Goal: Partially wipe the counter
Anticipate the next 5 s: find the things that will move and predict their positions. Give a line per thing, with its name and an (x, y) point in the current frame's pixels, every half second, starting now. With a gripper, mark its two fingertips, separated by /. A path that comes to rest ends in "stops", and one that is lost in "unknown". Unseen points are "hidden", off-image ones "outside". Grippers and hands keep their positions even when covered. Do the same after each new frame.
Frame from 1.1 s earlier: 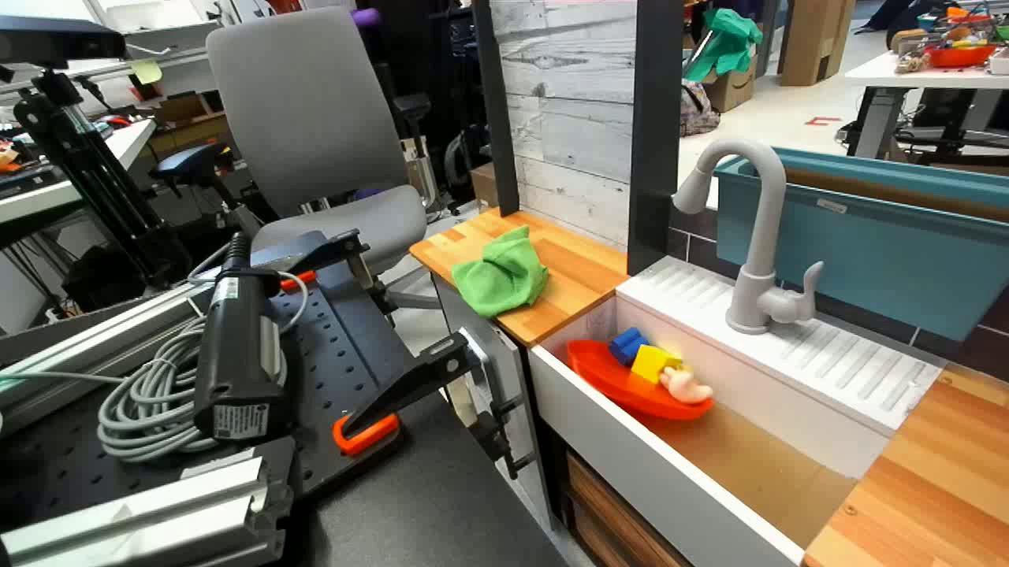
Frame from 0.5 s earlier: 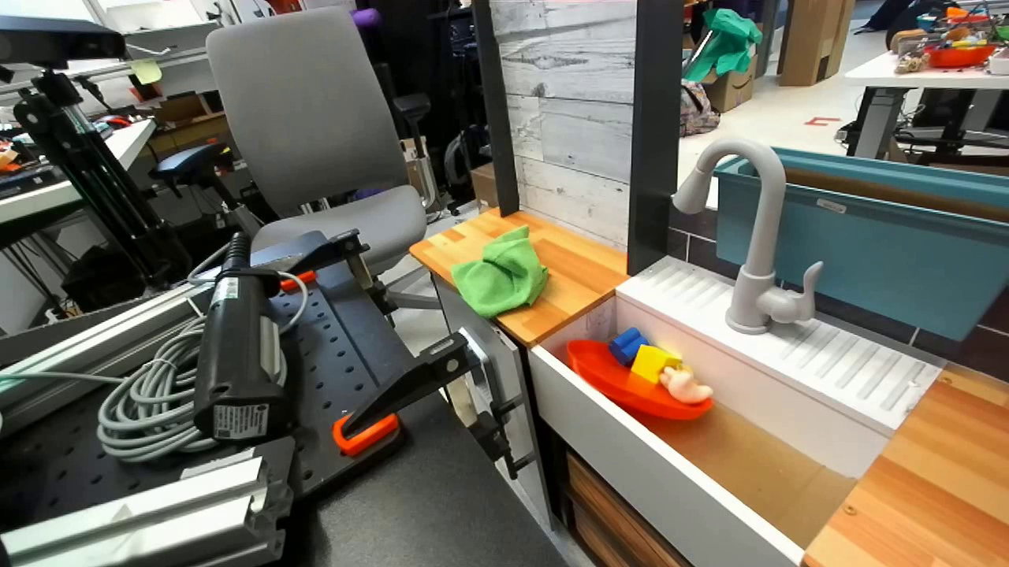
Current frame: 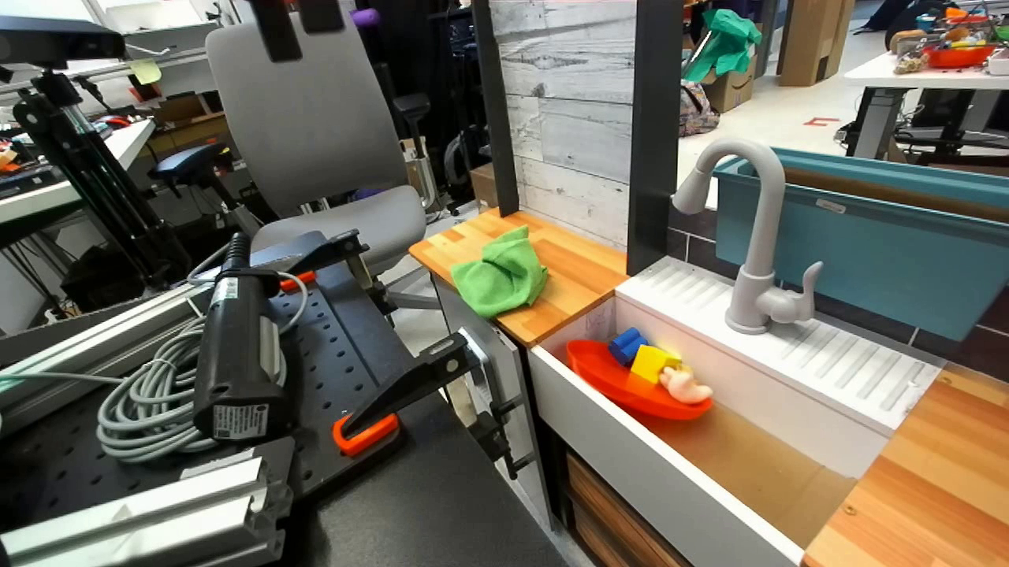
green cloth: (501, 274) (501, 274) (501, 274) (501, 274) (501, 274) (501, 274) (503, 275) (512, 273) (530, 264) (549, 256) (533, 247)
gripper: (329, 31)/(292, 59) (432, 168)/(394, 164) (446, 176)/(407, 171) (455, 196)/(420, 184) (479, 226)/(450, 203) (496, 264)/(469, 236) (502, 290)/(477, 260) (523, 292)/(497, 262) (549, 282)/(523, 252) (571, 270)/(544, 241) (558, 269)/(532, 243)

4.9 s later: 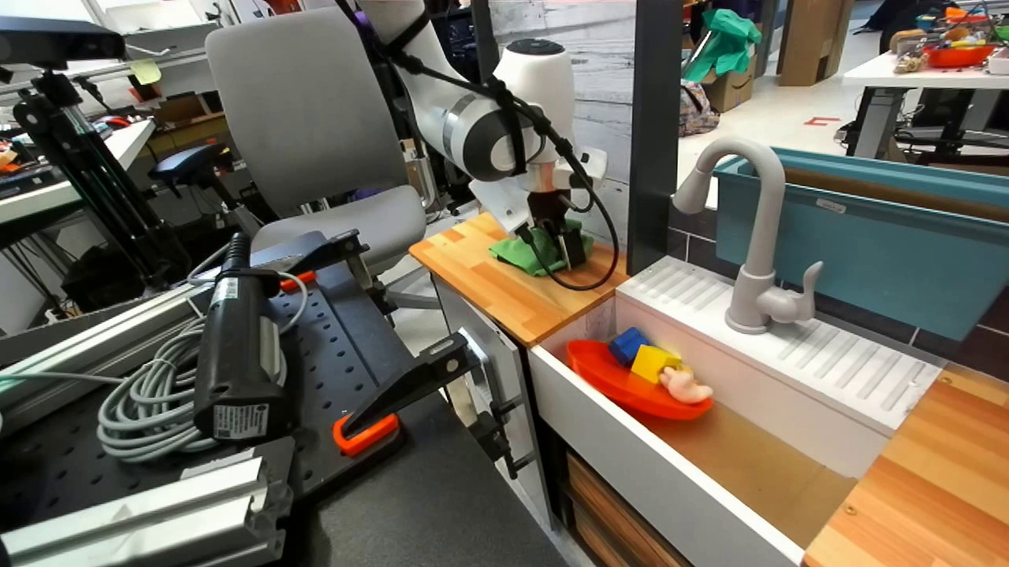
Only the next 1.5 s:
green cloth: (541, 249) (514, 241) (491, 236) (482, 235)
gripper: (564, 270)/(538, 243) (538, 260)/(512, 236) (515, 255)/(487, 235) (509, 259)/(480, 239)

